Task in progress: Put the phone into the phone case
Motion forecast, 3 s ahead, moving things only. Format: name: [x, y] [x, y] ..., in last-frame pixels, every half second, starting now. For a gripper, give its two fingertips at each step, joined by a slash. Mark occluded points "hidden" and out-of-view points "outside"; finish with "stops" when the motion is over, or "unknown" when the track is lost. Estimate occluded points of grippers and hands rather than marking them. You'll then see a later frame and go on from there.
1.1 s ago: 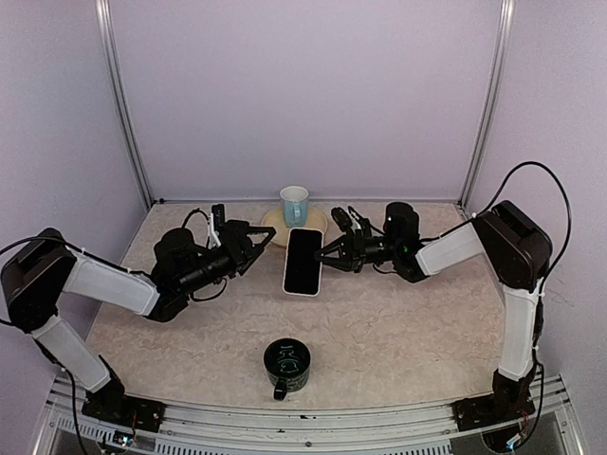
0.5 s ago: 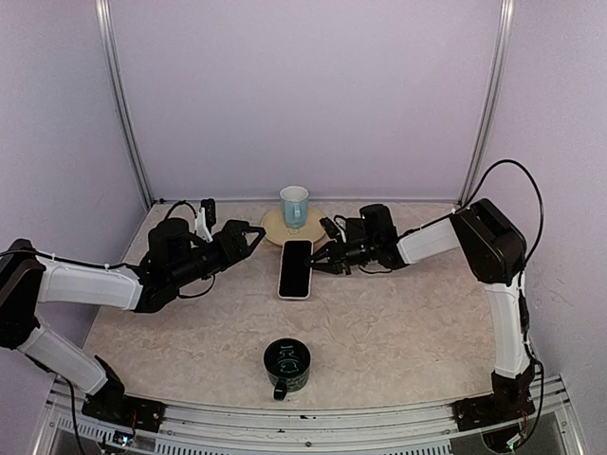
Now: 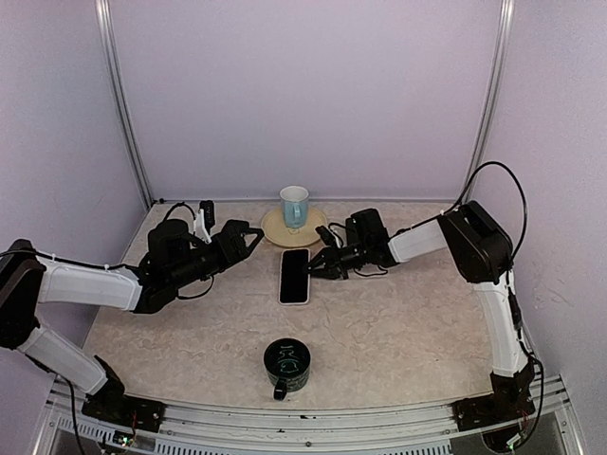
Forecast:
robot's left gripper: [241, 245]/[261, 232] [242, 246]/[261, 232] [243, 248]/[262, 234] [239, 246]/[258, 232] [214, 217]/[241, 205] [176, 203]/[212, 197] [154, 207]/[190, 204]
robot's right gripper: [305, 270]/[306, 272] [304, 270]/[306, 272] [306, 271]/[311, 276] [307, 265]/[320, 271] [320, 251]/[342, 250] [378, 226]/[406, 219] [411, 212]/[444, 203]

